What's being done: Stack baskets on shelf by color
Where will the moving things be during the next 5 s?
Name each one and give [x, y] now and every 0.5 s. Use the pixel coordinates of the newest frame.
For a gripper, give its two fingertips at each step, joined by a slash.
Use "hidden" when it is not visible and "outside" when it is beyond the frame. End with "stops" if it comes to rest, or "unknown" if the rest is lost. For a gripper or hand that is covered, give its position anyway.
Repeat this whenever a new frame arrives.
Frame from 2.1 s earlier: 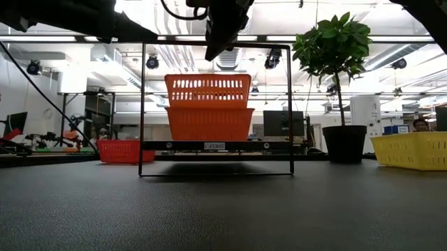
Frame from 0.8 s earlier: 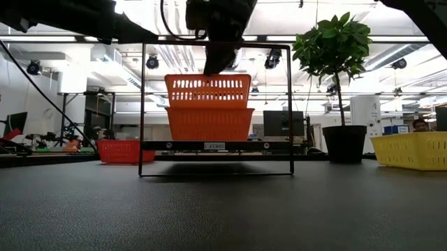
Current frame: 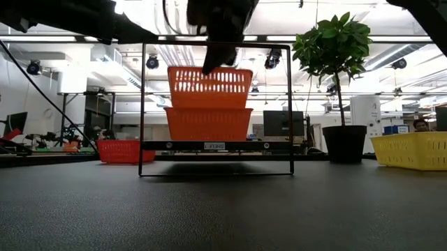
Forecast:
orange plastic basket: [210, 89] [209, 89] [208, 94] [209, 100] [212, 103] [214, 119] stops
left gripper: [159, 36]/[156, 39] [159, 36]/[156, 39] [159, 36]/[156, 39] [159, 36]/[156, 39] [159, 36]/[156, 39] [159, 36]/[156, 39] [159, 36]/[157, 39] [160, 34]/[157, 37] [157, 43]/[155, 45] [151, 67]/[148, 69] [144, 92]/[142, 94]
right gripper: [205, 74]/[228, 66] [204, 75]/[208, 74] [202, 83]/[206, 82] [204, 90]/[208, 88] [206, 86]/[215, 82] [212, 73]/[232, 62] [228, 65]/[245, 57] [240, 45]/[260, 44] [251, 33]/[271, 37] [260, 35]/[277, 38] [269, 36]/[283, 40]

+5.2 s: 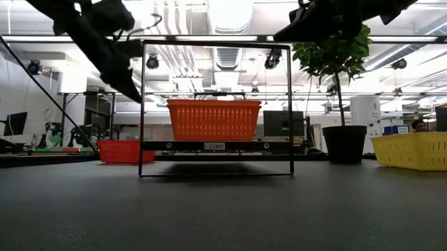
red plastic basket: [126, 151] [126, 151] [126, 151] [126, 151] [126, 151] [127, 151] [128, 135] [133, 109] [152, 92] [171, 74] [189, 70]
left gripper: [142, 102]/[139, 103] [141, 123]/[138, 125] [142, 128]/[139, 130] [143, 133]/[140, 135] [149, 136]/[140, 136] [151, 143]/[140, 142] [142, 136]/[136, 135] [141, 109]/[137, 109] [158, 89]/[154, 90] [175, 69]/[171, 70] [191, 65]/[186, 66]
right gripper: [273, 37]/[286, 40] [277, 37]/[288, 40] [276, 39]/[287, 42] [275, 41]/[286, 44] [276, 43]/[289, 45] [278, 44]/[290, 47] [276, 40]/[289, 43] [275, 35]/[289, 38] [282, 35]/[295, 38] [290, 36]/[301, 38] [294, 39]/[305, 40]

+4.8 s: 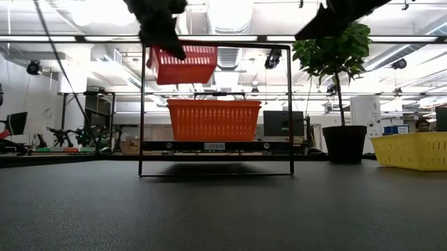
red plastic basket: [183, 64] [199, 79] [215, 93] [214, 99] [213, 105] [213, 106] [212, 107] [212, 107] [212, 107] hidden hidden
left gripper: [186, 57]/[181, 59] [199, 76]/[195, 77] [212, 95]/[208, 96] [211, 101]/[207, 101] [210, 107]/[206, 107] [210, 107]/[206, 108] [210, 108]/[205, 109] [210, 108]/[205, 109] [210, 108]/[204, 109] [211, 107]/[200, 108] [203, 92]/[192, 92]
right gripper: [294, 36]/[305, 38] [293, 42]/[305, 43] [293, 48]/[304, 47] [293, 48]/[304, 47] [293, 48]/[304, 47] [293, 48]/[304, 47] [293, 49]/[304, 48] stops

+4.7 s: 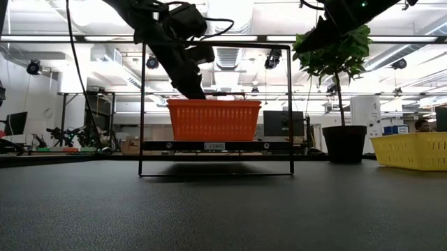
yellow plastic basket: [416, 151] [416, 151] [416, 151] [416, 151] [416, 151] [407, 149] [391, 148] [376, 146] [312, 117] [248, 88] [208, 86]
left gripper: [212, 107]/[198, 107] [198, 82]/[189, 82] [184, 52]/[178, 54] [173, 31]/[169, 35] [168, 27]/[165, 30] [167, 29]/[164, 33] [166, 33]/[163, 36] [166, 37]/[163, 40] [166, 32]/[163, 34] [166, 26]/[163, 29] [164, 21]/[162, 24]
right gripper: [293, 51]/[305, 50] [294, 52]/[306, 51] [303, 60]/[320, 60] [333, 78]/[344, 74] [364, 95]/[372, 92] [375, 110]/[384, 109] [378, 126]/[385, 126] [381, 143]/[386, 142] [324, 119]/[328, 118] [267, 95]/[270, 93] [231, 96]/[234, 94]

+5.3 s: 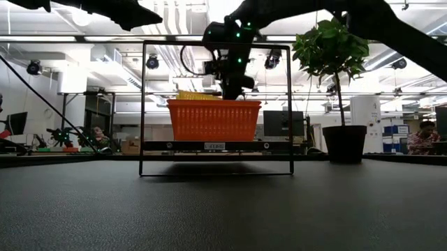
orange plastic basket: [214, 119] [214, 119] [214, 119] [214, 119] [214, 119] [214, 119] [201, 120] [194, 120] stops
orange plastic basket: [214, 123] [214, 123] [214, 123] [214, 123] [214, 123] [214, 123] [201, 124] [194, 124] stops
yellow plastic basket: [205, 109] [207, 113] [207, 114] [208, 115] [209, 117] [209, 117] [209, 117] [208, 116] [208, 117] [208, 119] [208, 122]
black metal shelf: [217, 110] [217, 111] [217, 111] [217, 111] [217, 111] [216, 111] [198, 112] [189, 112] stops
right gripper: [228, 119]/[232, 118] [232, 123]/[236, 122] [233, 124]/[237, 123] [235, 125]/[239, 125] [232, 120]/[236, 120] [231, 119]/[235, 119] [229, 120]/[234, 119] [226, 118]/[230, 117] [224, 119]/[229, 118] [226, 122]/[230, 121] [227, 126]/[232, 125]

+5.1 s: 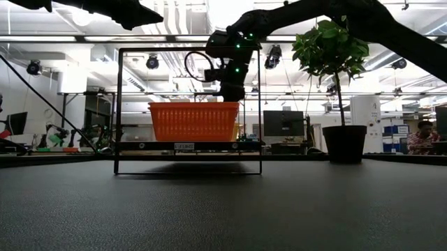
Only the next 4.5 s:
left gripper: [163, 18]/[161, 22] [163, 18]/[161, 22] [163, 19]/[161, 22] [164, 19]/[161, 23] [166, 23]/[163, 27] [170, 33]/[167, 36] [170, 33]/[167, 36] [170, 33]/[167, 37] stops
right gripper: [228, 126]/[232, 125] [224, 131]/[230, 130] [222, 134]/[230, 133] [222, 121]/[230, 119] [229, 114]/[234, 111] [242, 128]/[246, 127] [235, 118]/[239, 117] [226, 114]/[229, 114] [212, 120]/[216, 120] [199, 125]/[203, 126]

